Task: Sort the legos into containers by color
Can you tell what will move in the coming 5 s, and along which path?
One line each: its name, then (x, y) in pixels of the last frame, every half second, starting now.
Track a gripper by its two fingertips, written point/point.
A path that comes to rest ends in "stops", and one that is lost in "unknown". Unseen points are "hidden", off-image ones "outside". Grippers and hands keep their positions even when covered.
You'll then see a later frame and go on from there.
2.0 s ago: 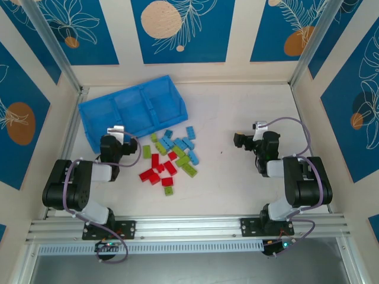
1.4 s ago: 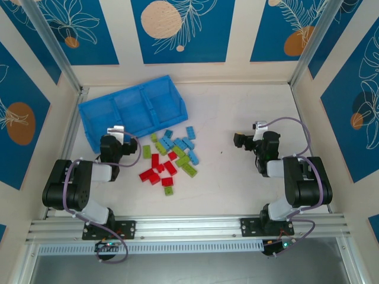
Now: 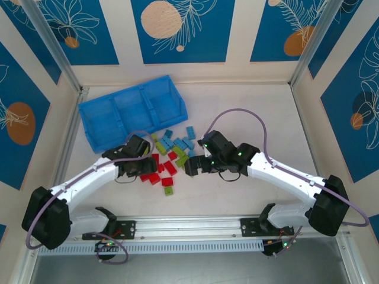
long red brick: (146, 175) (146, 175) (145, 175) hidden hidden (105, 132) (100, 131) stops
long green brick: (189, 170) (189, 170) (189, 170) (189, 170) (189, 170) (189, 170) (189, 170) (188, 170) (176, 138) (164, 98) (161, 116)
robot's left gripper: (139, 170)/(152, 167) (135, 177)/(154, 172) (136, 182)/(152, 174) (135, 174)/(146, 169) (102, 130)/(110, 121) (97, 129)/(109, 116) (132, 131)/(150, 128) (124, 143)/(143, 148) (118, 143)/(139, 148) (114, 145)/(135, 150) (113, 145)/(134, 149)
robot's right gripper: (188, 168)/(208, 164) (189, 168)/(209, 165) (189, 169)/(209, 166) (188, 172)/(209, 168) (189, 168)/(210, 164) (193, 162)/(214, 159) (188, 165)/(205, 162) (185, 174)/(195, 170) (174, 141)/(180, 138) (162, 100)/(167, 99) (162, 102)/(171, 100)

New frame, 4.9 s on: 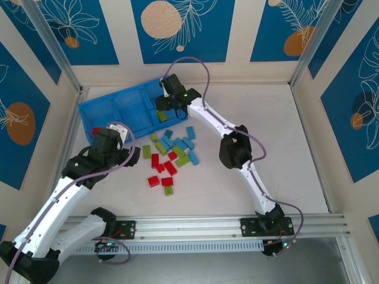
long green brick: (182, 161) (182, 161) (181, 162) (182, 162) (145, 168) hidden (102, 170) (102, 170) (102, 170) (103, 169) (109, 167)
long blue brick: (193, 157) (193, 157) (193, 156) (193, 156) hidden (167, 134) (129, 115) hidden hidden (131, 127) (131, 127)
robot's left gripper: (113, 145)/(134, 149) (126, 147)/(146, 154) (133, 148)/(152, 159) (133, 148)/(152, 158) (133, 148)/(152, 158) (120, 144)/(142, 152) (85, 144)/(109, 140) (81, 147)/(106, 140) (88, 167)/(106, 152) (97, 175)/(111, 162) (103, 170)/(108, 165)
robot's right gripper: (160, 103)/(169, 101) (180, 142)/(190, 138) (184, 154)/(192, 151) (185, 150)/(197, 146) (192, 156)/(197, 154) (169, 136)/(173, 134) (126, 117)/(130, 114) (130, 119)/(138, 114) (168, 124)/(182, 118) (181, 139)/(194, 136) (183, 136)/(196, 133)

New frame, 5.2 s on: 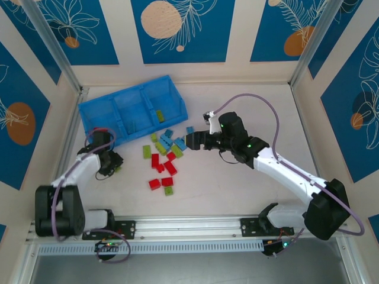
long green brick: (115, 166) hidden (168, 102) hidden (166, 103) stops
long blue brick: (188, 141) (188, 141) (188, 141) (188, 141) (188, 141) (188, 142) (189, 141) (189, 140) (156, 126) (131, 114) hidden
robot's left gripper: (114, 169)/(118, 165) (153, 108)/(158, 106) (160, 96)/(170, 94) (158, 119)/(172, 120) (140, 148)/(157, 162) (135, 147)/(154, 162) (137, 147)/(155, 161) (135, 146)/(154, 159) (104, 138)/(129, 143) (84, 140)/(112, 138) (89, 139)/(116, 138)
robot's right gripper: (186, 138)/(199, 136) (203, 141)/(218, 141) (214, 147)/(230, 148) (196, 145)/(212, 145) (182, 142)/(192, 138) (185, 143)/(191, 140) (188, 143)/(196, 141) (191, 146)/(195, 144) (152, 130)/(156, 128) (130, 120)/(137, 116) (143, 127)/(151, 123)

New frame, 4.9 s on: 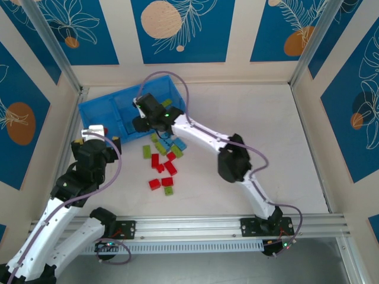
long green brick: (147, 151) (147, 151) (146, 151) (146, 151) (152, 124) (168, 107) (172, 108) stops
robot's left gripper: (85, 140)/(112, 138) (123, 146)/(145, 144) (137, 150)/(151, 147) (144, 151)/(149, 150) (145, 125)/(151, 124) (157, 93)/(170, 91) (143, 125)/(158, 126) (140, 185)/(157, 180) (146, 188)/(159, 183) (141, 179)/(149, 176) (101, 121)/(108, 115)
robot's right gripper: (137, 124)/(144, 120) (177, 151)/(190, 144) (185, 161)/(201, 153) (186, 160)/(202, 153) (186, 159)/(203, 153) (188, 157)/(205, 151) (184, 163)/(200, 159) (175, 168)/(189, 163) (175, 168)/(190, 163) (174, 168)/(189, 163) (179, 165)/(195, 160)

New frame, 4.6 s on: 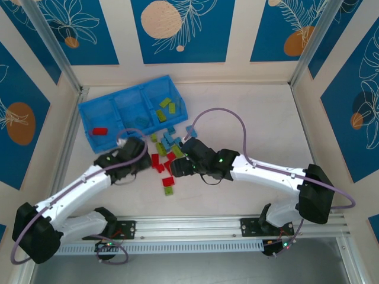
long blue brick: (191, 132) (191, 132) (191, 132) (191, 132) (186, 129) (162, 123) (132, 115) (141, 126) stops
robot's left gripper: (138, 163)/(146, 160) (99, 120)/(106, 114) (98, 126)/(108, 116) (133, 141)/(154, 143) (134, 150)/(154, 160) (124, 146)/(146, 156) (112, 144)/(136, 153) (108, 145)/(132, 152) (110, 144)/(134, 152) stops
robot's right gripper: (174, 167)/(189, 161) (181, 166)/(196, 161) (186, 164)/(201, 160) (191, 146)/(206, 144) (189, 133)/(196, 131) (175, 128)/(180, 125) (132, 119)/(137, 116) (130, 116)/(140, 111) (149, 142)/(159, 137) (155, 154)/(162, 150) (155, 150)/(163, 146)

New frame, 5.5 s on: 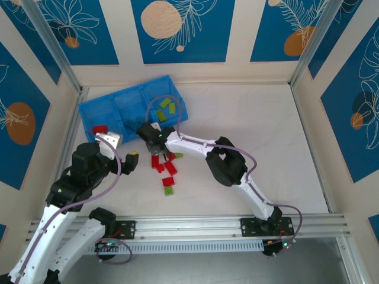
long green brick: (165, 103) (165, 103) hidden (165, 103) (165, 103) (165, 103) (165, 103) (165, 103) (165, 103) (164, 103) (158, 105)
long green brick: hidden hidden hidden hidden hidden (101, 164) (101, 164) (101, 163) hidden (166, 99) (165, 98)
robot's left gripper: (111, 144)/(135, 152) (111, 144)/(134, 152) (111, 144)/(134, 152) (98, 148)/(121, 146) (96, 167)/(112, 152) (93, 168)/(106, 152) (95, 169)/(106, 155) (99, 167)/(107, 157) (138, 112)/(150, 107) (149, 90)/(166, 88) (140, 133)/(156, 130)
robot's right gripper: (158, 146)/(162, 144) (154, 136)/(156, 135) (160, 99)/(162, 99) (151, 140)/(159, 136) (184, 148)/(201, 142) (192, 149)/(208, 145) (191, 150)/(207, 146) (189, 153)/(205, 148) (188, 149)/(205, 146) (188, 150)/(205, 147) (188, 153)/(205, 150)

